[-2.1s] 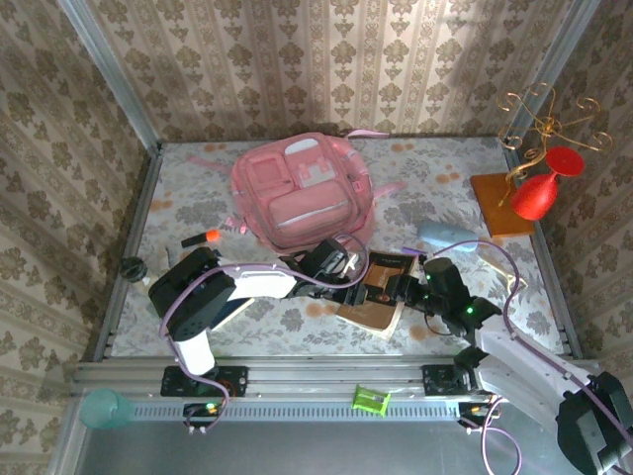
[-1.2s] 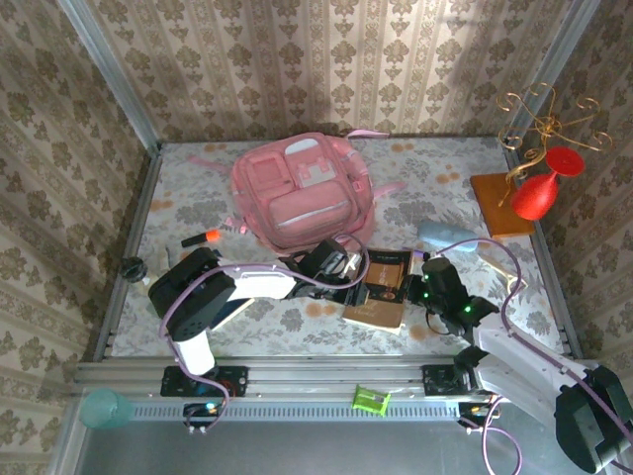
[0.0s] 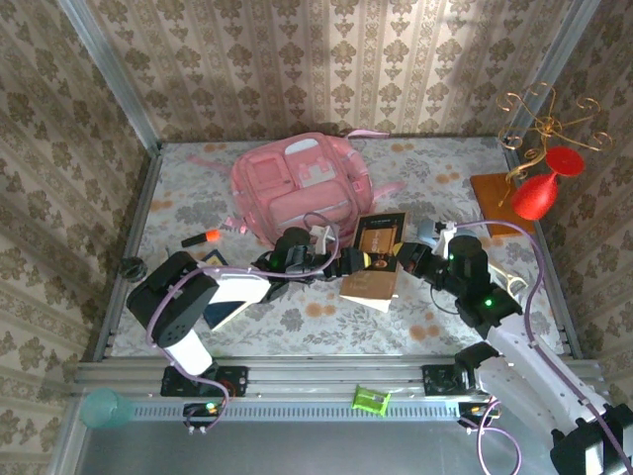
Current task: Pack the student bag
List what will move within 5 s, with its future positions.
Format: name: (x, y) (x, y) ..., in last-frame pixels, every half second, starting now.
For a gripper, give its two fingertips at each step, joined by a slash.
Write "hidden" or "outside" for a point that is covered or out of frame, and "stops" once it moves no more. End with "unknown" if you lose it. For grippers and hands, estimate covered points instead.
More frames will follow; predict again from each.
brown and black book: (375, 258) (373, 253) (361, 230) (357, 215) (348, 205) (345, 201) (373, 209) (395, 219) (394, 221) (388, 229) (362, 257)
robot's left gripper: (354, 267)/(370, 261) (358, 257)/(362, 255) (345, 234)/(346, 234) (343, 222)/(344, 221) (336, 211)/(337, 210) (328, 208)/(329, 207) (311, 223)/(328, 224) (316, 238)/(330, 248) (321, 237)/(325, 241) (322, 235)/(323, 236) (316, 200)/(317, 200)
robot's right gripper: (396, 249)/(396, 249) (399, 248)/(400, 248) (374, 239)/(395, 246) (359, 233)/(373, 240) (349, 223)/(359, 229) (358, 215)/(361, 217) (393, 217)/(395, 219) (404, 228)/(407, 230) (403, 229)/(406, 231) (402, 233)/(405, 236) (373, 260)/(375, 262)

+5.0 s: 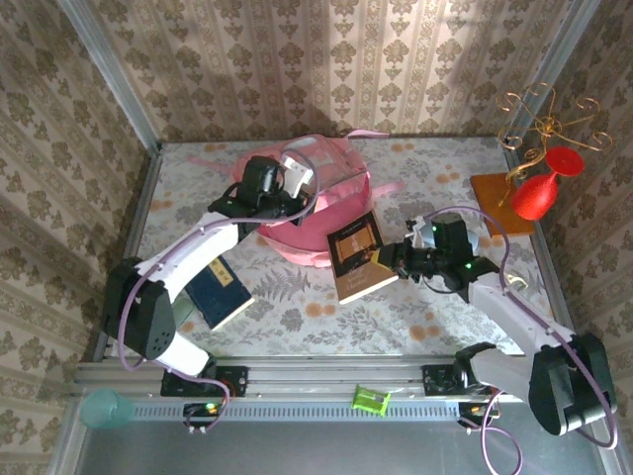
brown and black book: (362, 257) (336, 238) (323, 220) (316, 209) (311, 201) hidden hidden hidden hidden hidden hidden
dark blue book: (216, 290) (216, 290) (216, 290) (216, 290) (216, 290) (216, 290) (224, 290) (261, 289) stops
robot's left gripper: (316, 200)/(317, 200) (314, 197)/(315, 197) (313, 185)/(313, 185) (313, 184)/(313, 184) (313, 189)/(313, 189) (238, 228)/(270, 229) (222, 282)/(247, 270) (269, 275)/(295, 269) (213, 294)/(240, 278) (233, 295)/(252, 284) (234, 295)/(250, 285)
robot's right gripper: (373, 260)/(375, 262) (346, 241)/(348, 244) (328, 214)/(330, 217) (316, 196)/(318, 198) (347, 202)/(356, 209) (327, 236)/(341, 234) (310, 258)/(324, 253) (328, 258)/(344, 254) (281, 280)/(295, 274) (276, 288)/(290, 284) (274, 289)/(285, 287)

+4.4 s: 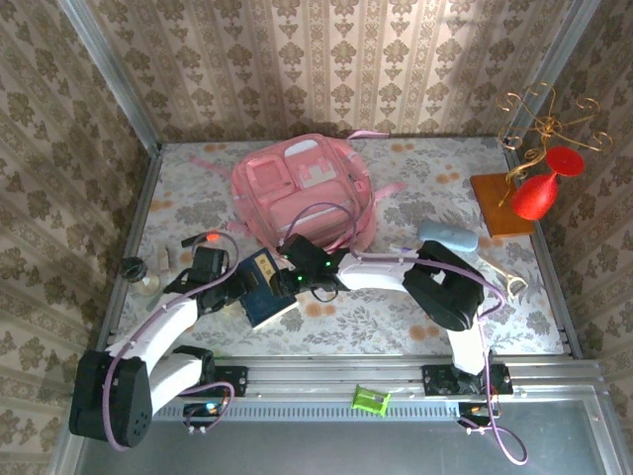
dark blue book: (263, 288) (262, 286) (262, 285) (261, 283) (258, 257) (268, 238) (283, 222) (353, 197) (405, 205) (403, 218) (400, 226)
robot's left gripper: (230, 294)/(250, 282) (234, 295)/(250, 285) (234, 295)/(250, 285) (232, 293)/(251, 279) (244, 261)/(252, 248) (258, 230)/(259, 229) (272, 216)/(273, 215) (290, 216)/(306, 215) (332, 237)/(342, 245) (336, 238)/(339, 241) (337, 235)/(337, 235)
robot's right gripper: (277, 287)/(291, 283) (274, 289)/(285, 286) (275, 288)/(282, 287) (282, 278)/(282, 278) (282, 253)/(282, 253) (291, 237)/(301, 239) (291, 236)/(298, 238) (358, 213)/(360, 214) (407, 219)/(409, 220) (406, 234)/(408, 235) (405, 238)/(407, 240)

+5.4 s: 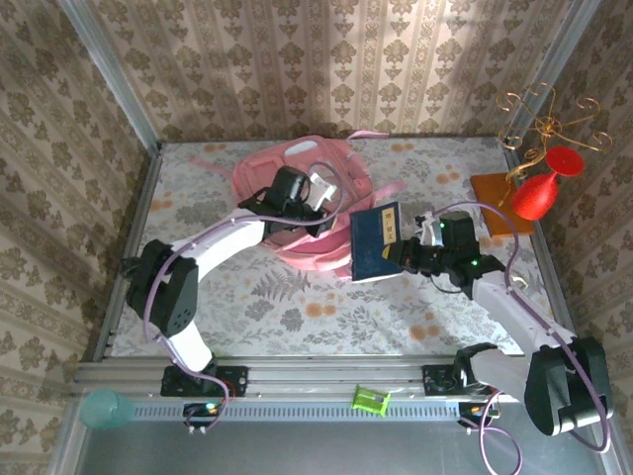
pink backpack: (304, 201) (291, 196) (294, 198) (298, 203) (303, 207) (308, 210) (321, 207) stops
brown and black book: hidden (296, 193) (300, 195) (300, 201) (303, 205) (307, 207) hidden hidden hidden hidden hidden
dark blue book: (377, 242) (347, 231) (363, 248) (335, 229) (321, 214) (316, 205) hidden hidden hidden hidden hidden
robot's left gripper: (334, 219)/(334, 219) (313, 192)/(313, 192) (322, 188)/(322, 188) (332, 189)/(332, 189) (333, 178)/(333, 178) (332, 179)/(333, 179) (371, 197)/(374, 198) (270, 202)/(294, 201) (256, 241)/(275, 232) (262, 245)/(274, 238) (271, 238)/(272, 238)
robot's right gripper: (384, 255)/(386, 256) (356, 243)/(357, 245) (370, 259)/(371, 260) (339, 244)/(340, 245) (318, 216)/(320, 218) (345, 215)/(357, 222) (405, 233)/(420, 238) (358, 263)/(373, 263) (342, 265)/(356, 264) (347, 260)/(361, 260) (351, 253)/(365, 253)

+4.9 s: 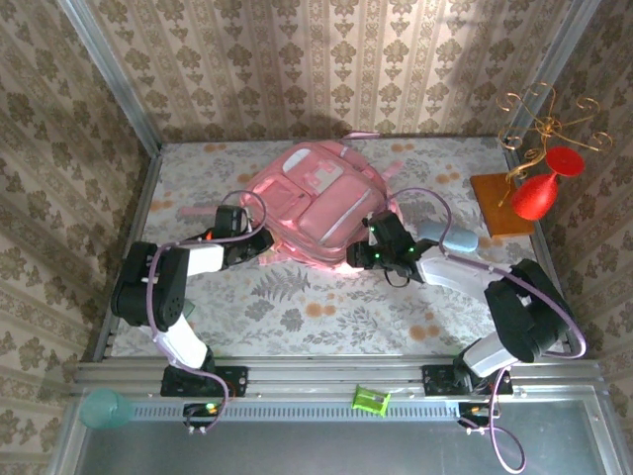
robot's left gripper: (271, 239)/(272, 238) (269, 236)/(269, 235) (270, 237)/(271, 237) (271, 236)/(271, 236) (271, 236)/(272, 236) (271, 236)/(272, 235) (270, 239)/(271, 239) (269, 238)/(269, 238) (265, 240)/(265, 240) (259, 241)/(259, 240) (235, 230)/(254, 221)
robot's right gripper: (351, 256)/(365, 255) (350, 248)/(365, 246) (284, 289)/(295, 282) (279, 271)/(290, 267) (280, 261)/(293, 257) (286, 256)/(286, 256) (302, 268)/(303, 268) (316, 272)/(318, 272) (346, 277)/(347, 277) (359, 280)/(360, 279) (343, 280)/(344, 279)

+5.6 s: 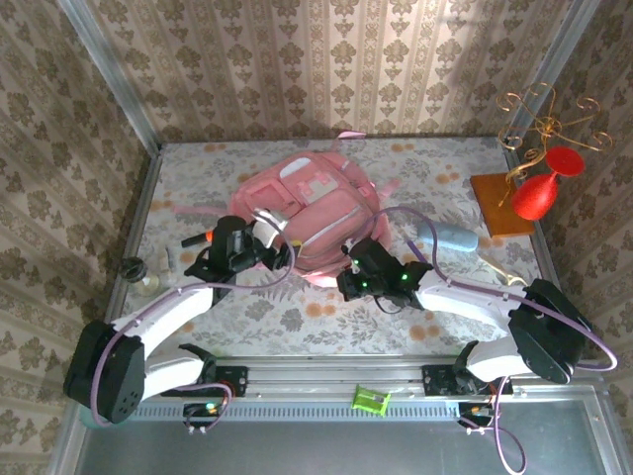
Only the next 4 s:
robot's left gripper: (280, 225)/(298, 241) (312, 255)/(316, 279) (329, 264)/(329, 274) (322, 269)/(321, 270) (313, 260)/(313, 282) (316, 243)/(323, 272) (332, 257)/(336, 279) (332, 271)/(332, 273) (317, 269)/(318, 271)
robot's right gripper: (341, 283)/(342, 283) (337, 284)/(338, 284) (336, 287)/(337, 286) (357, 280)/(358, 279) (365, 271)/(366, 271) (354, 276)/(355, 276) (347, 280)/(348, 280) (347, 279)/(348, 279) (357, 268)/(358, 268)

